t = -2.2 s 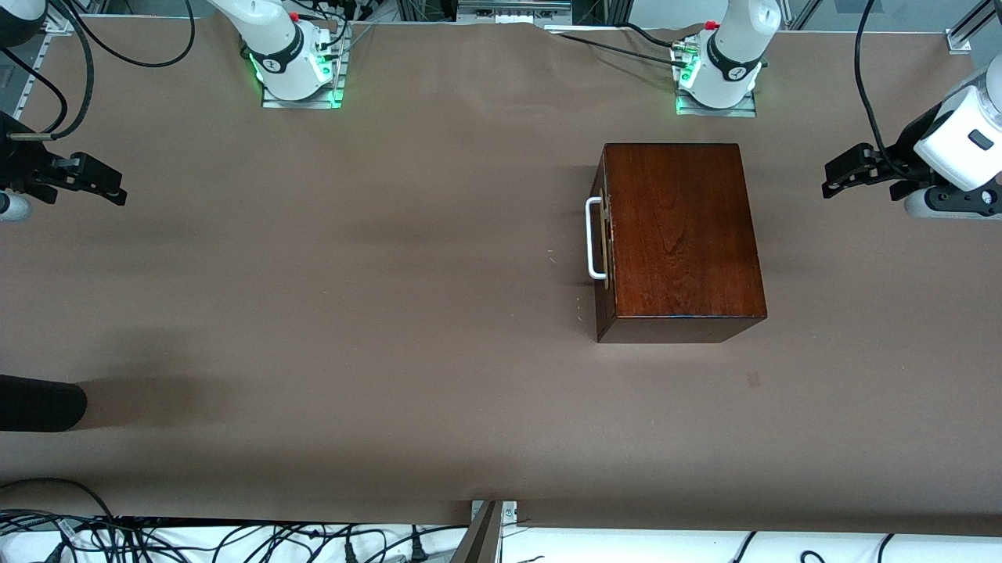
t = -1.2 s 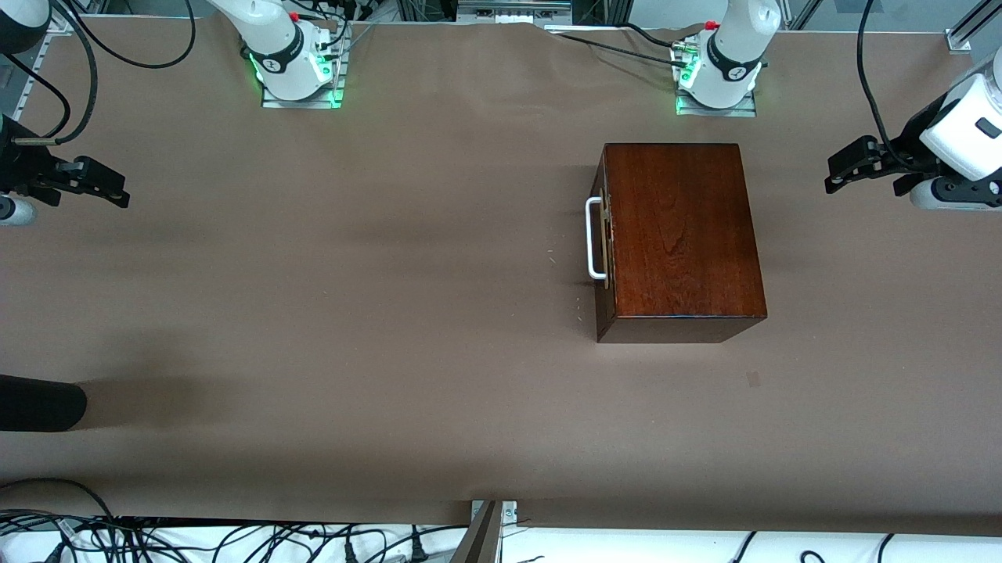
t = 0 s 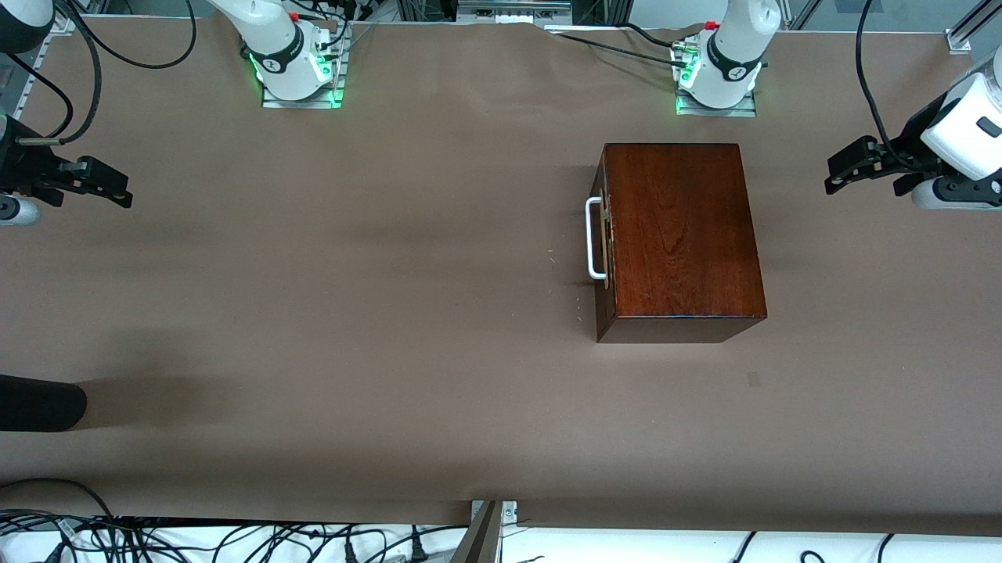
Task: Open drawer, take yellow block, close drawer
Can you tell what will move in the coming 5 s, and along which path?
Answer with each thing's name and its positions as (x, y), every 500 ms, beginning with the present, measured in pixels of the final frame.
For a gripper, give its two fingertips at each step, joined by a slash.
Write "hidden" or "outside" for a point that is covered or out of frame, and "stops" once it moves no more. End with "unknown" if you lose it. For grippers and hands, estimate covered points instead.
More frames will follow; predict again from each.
robot's left gripper: (830, 187)/(893, 188) (845, 189)/(912, 188) (848, 191)/(916, 190) (845, 197)/(913, 197) (843, 208)/(911, 207) (845, 209)/(912, 208) (851, 210)/(918, 208) (842, 206)/(908, 205) (755, 198)/(819, 195) (631, 203)/(688, 193) (565, 208)/(615, 195)

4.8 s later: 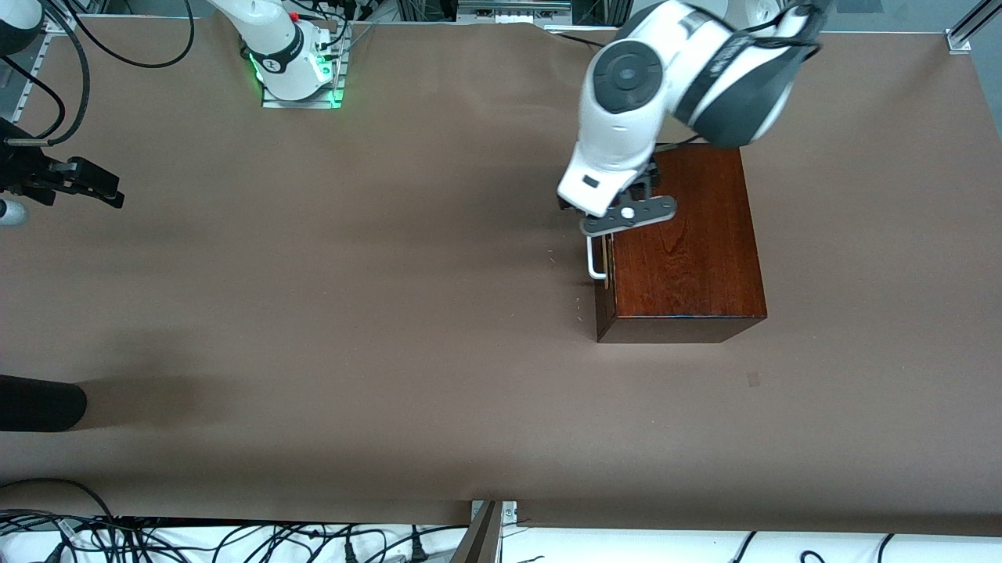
wooden drawer with white handle: (664, 241) (664, 241) (664, 241) (664, 241) (664, 241) (662, 241) (658, 241) (654, 241) (632, 241) (616, 241) (604, 241)
robot's left gripper: (579, 207)/(631, 194) (551, 222)/(599, 210) (547, 229)/(591, 221) (547, 234)/(592, 230) (548, 240)/(592, 238) (549, 240)/(592, 239) (546, 241)/(589, 240) (537, 242)/(580, 241) (518, 237)/(561, 236) (496, 231)/(539, 230) (488, 231)/(531, 230)

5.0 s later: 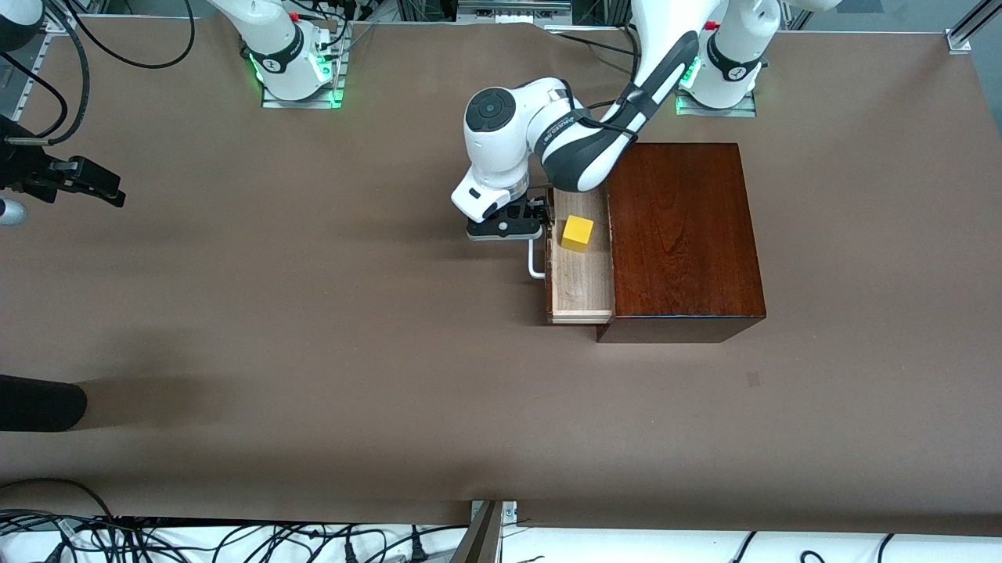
wooden drawer with white handle: (604, 241) (596, 241) (588, 241) (579, 241) stops
yellow block: (578, 233) (568, 233) (559, 233) (549, 233) stops
robot's left gripper: (488, 231)/(531, 230) (473, 231)/(516, 229) (465, 230)/(508, 228) (474, 218)/(518, 214) (516, 182)/(567, 173) (644, 165)/(706, 161) (791, 173)/(856, 174) (805, 175)/(868, 177) stops
robot's right gripper: (57, 197)/(119, 201) (57, 197)/(120, 201) (91, 200)/(155, 200) (145, 199)/(207, 194) (218, 194)/(277, 180) (304, 195)/(358, 172) (412, 200)/(456, 168) (491, 197)/(527, 161) (524, 216)/(554, 178) (535, 229)/(560, 192) (531, 240)/(553, 203)

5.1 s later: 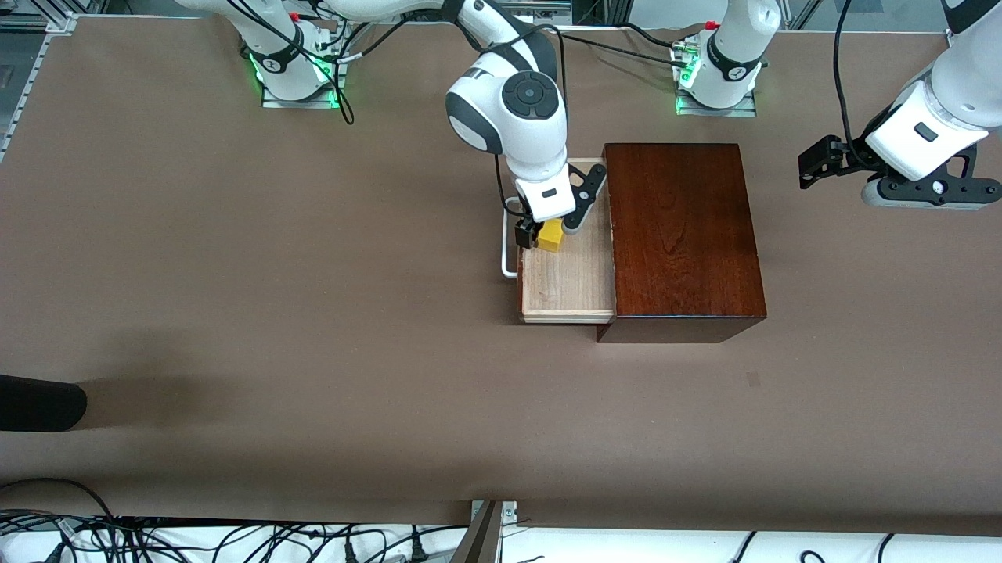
yellow block: (549, 233) (549, 233) (549, 233) (549, 236) (525, 237) (496, 237) (466, 238) (385, 249) (304, 260) (237, 270) (222, 272)
robot's right gripper: (533, 245)/(554, 208) (535, 251)/(555, 215) (540, 256)/(558, 221) (543, 253)/(554, 232) (543, 249)/(553, 228) (533, 237)/(545, 214) (459, 247)/(478, 222) (346, 263)/(373, 241) (268, 281)/(299, 265) (215, 277)/(245, 267) (184, 274)/(212, 269)

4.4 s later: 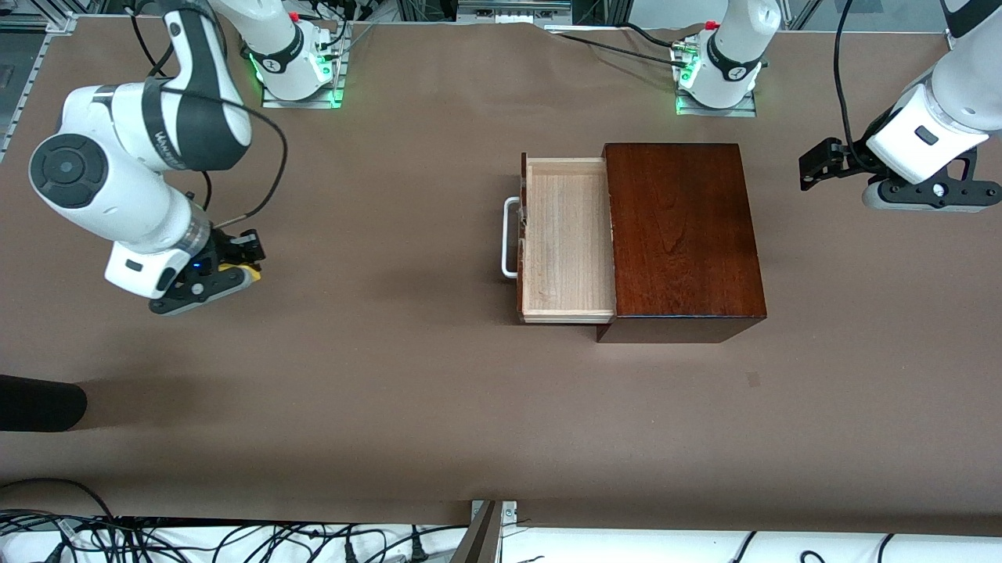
yellow block: (240, 269) (225, 272) (210, 275) (212, 280) (220, 287) stops
robot's left gripper: (805, 183)/(868, 186) (804, 183)/(867, 186) (803, 184)/(866, 187) (803, 184)/(867, 187) (805, 184)/(869, 186) (803, 183)/(867, 186) (749, 177)/(812, 174) (664, 176)/(722, 164) (575, 190)/(625, 169) (480, 201)/(517, 170) (439, 224)/(462, 191)
robot's right gripper: (222, 278)/(252, 267) (186, 274)/(215, 268) (193, 277)/(220, 275) (203, 286)/(227, 284) (210, 292)/(234, 292) (216, 294)/(239, 294) (216, 295)/(240, 295) (204, 307)/(244, 304) (165, 310)/(210, 301) (135, 308)/(184, 296) (121, 294)/(174, 285)

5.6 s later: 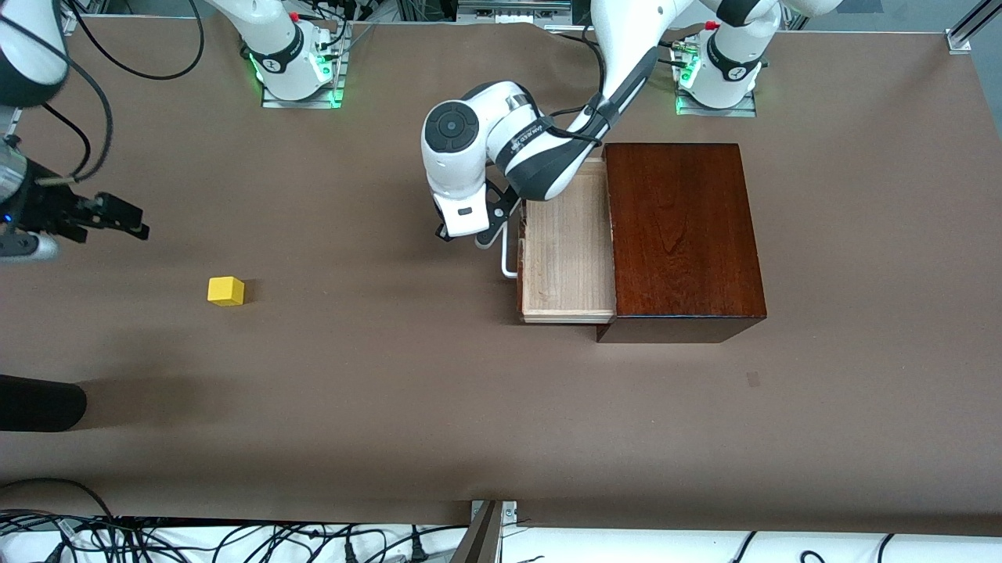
wooden drawer with white handle: (579, 241) (579, 241) (584, 241) (596, 241) (620, 241) (650, 241) (664, 241) stops
robot's left gripper: (461, 228)/(461, 227) (483, 244)/(483, 244) (496, 247)/(496, 247) (514, 250)/(514, 250) (525, 249)/(525, 249) (573, 263)/(573, 263) (574, 259)/(574, 258) (574, 235)/(600, 213) (659, 208)/(710, 184) (789, 177)/(848, 171) (821, 163)/(887, 162)
robot's right gripper: (86, 234)/(142, 232) (63, 187)/(123, 188) stops

